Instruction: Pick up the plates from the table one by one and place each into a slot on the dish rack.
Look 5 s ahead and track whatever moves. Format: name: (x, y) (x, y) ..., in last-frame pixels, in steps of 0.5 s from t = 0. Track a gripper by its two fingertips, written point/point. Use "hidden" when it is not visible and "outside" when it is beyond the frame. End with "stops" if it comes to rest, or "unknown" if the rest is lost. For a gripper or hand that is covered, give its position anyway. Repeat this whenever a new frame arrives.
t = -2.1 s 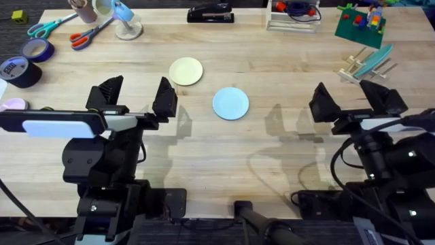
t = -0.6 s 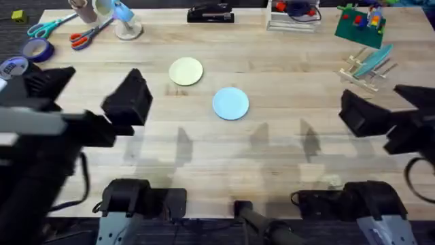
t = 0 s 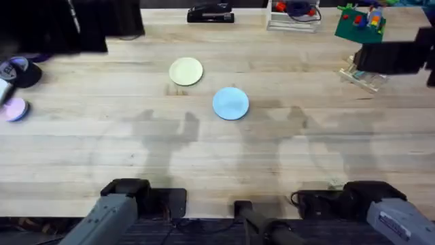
robot's left gripper: (68, 17)/(129, 17) (84, 19)/(140, 17) (114, 29)/(114, 29) (147, 48)/(147, 48) (185, 73)/(186, 73) (200, 89)/(200, 89) (209, 92)/(209, 92) (215, 97)/(215, 97) (216, 98)/(216, 98) (217, 104)/(217, 104) (217, 104)/(217, 104)
robot's right gripper: (361, 57)/(411, 56) (355, 50)/(404, 49) (355, 50)/(404, 49) (355, 50)/(404, 49) (355, 50)/(404, 49) (355, 50)/(404, 49) (355, 50)/(404, 49) (355, 50)/(404, 49) (355, 50)/(404, 49) (355, 50)/(404, 49) (344, 51)/(388, 52)

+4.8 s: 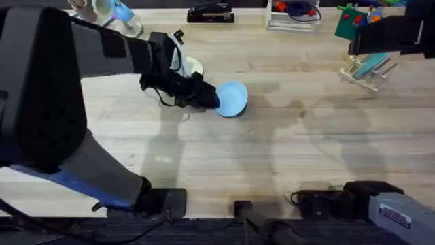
light blue plate: (231, 99) (231, 99) (231, 99) (231, 99) (231, 99) (231, 99) (231, 99) (229, 98) (246, 94) (283, 82) (315, 75)
robot's left gripper: (217, 104)/(217, 104) (217, 104)/(217, 104) (217, 104)/(217, 104) (217, 104)/(217, 104) (217, 104)/(217, 104) (217, 104)/(217, 104) (217, 104)/(217, 104) (216, 104)/(216, 104) (204, 85)/(204, 85) (178, 60)/(178, 60) (154, 67)/(154, 67)
robot's right gripper: (355, 50)/(404, 50) (316, 57)/(351, 60) (276, 68)/(302, 69) (241, 83)/(265, 83) (227, 93)/(251, 95) (226, 92)/(250, 95) (233, 92)/(244, 94) (237, 92)/(237, 92) (250, 88)/(250, 88) (292, 74)/(292, 74) (328, 59)/(328, 59)

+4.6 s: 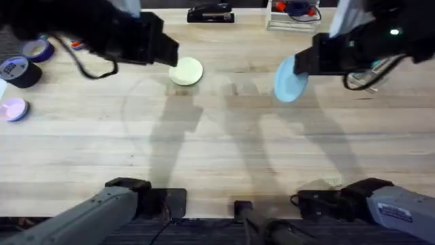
light blue plate: (292, 79) (320, 74) (349, 70) (371, 67) (384, 65) (410, 63) (420, 69) (423, 72) (421, 72) (418, 69) (415, 66)
robot's left gripper: (172, 60)/(172, 60) (151, 69)/(151, 69) (127, 65)/(169, 72) stops
robot's right gripper: (300, 71)/(300, 71) (338, 58)/(338, 58) (381, 61)/(381, 61) (382, 61)/(382, 61) (394, 62)/(394, 62) (432, 58)/(432, 58) outside outside outside outside outside

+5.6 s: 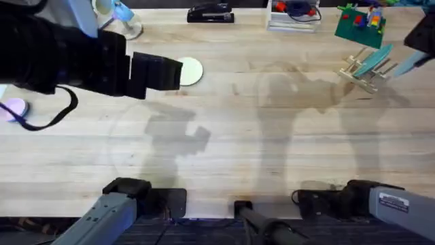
light blue plate: (413, 61) (399, 60) (390, 59) (386, 59) (385, 60) (383, 61) stops
robot's right gripper: outside (422, 48)/(422, 48) (411, 47)/(411, 47) (408, 46)/(408, 46) (408, 49)/(408, 49) (405, 52)/(405, 52) (400, 55)/(400, 55) (400, 55)/(400, 55) stops

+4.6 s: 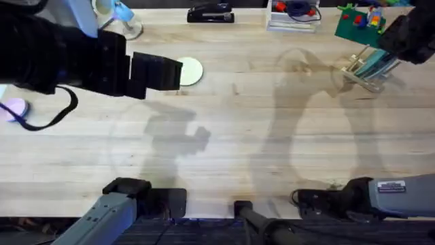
robot's left gripper: (125, 65)/(171, 73) (125, 65)/(171, 73) (125, 65)/(171, 73) (125, 65)/(171, 73) (125, 65)/(171, 73) (125, 65)/(171, 73) (140, 62)/(155, 65) (154, 60)/(154, 60) (164, 49)/(164, 49) (163, 56)/(164, 56) (170, 60)/(170, 60)
robot's right gripper: (399, 53)/(403, 55) (398, 52)/(405, 55) (403, 27)/(431, 41) (369, 23)/(420, 33) (284, 40)/(325, 36) (266, 47)/(305, 39) stops

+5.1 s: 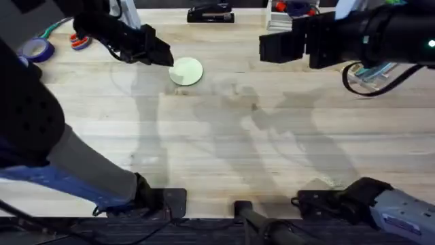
robot's left gripper: (171, 62)/(171, 61) (172, 63)/(172, 63) (173, 66)/(173, 66) (165, 67)/(165, 67) (168, 67)/(168, 67) (169, 66)/(169, 66) (171, 66)/(171, 66) (172, 65)/(172, 65) (173, 68)/(173, 68) stops
robot's right gripper: (266, 47)/(305, 39) (266, 47)/(305, 40) (266, 47)/(305, 40) (266, 47)/(305, 40) (266, 47)/(305, 40) (266, 47)/(305, 40) (266, 47)/(305, 40) (266, 47)/(305, 40) (266, 47)/(305, 40) (266, 47)/(305, 41) (230, 56)/(261, 58)

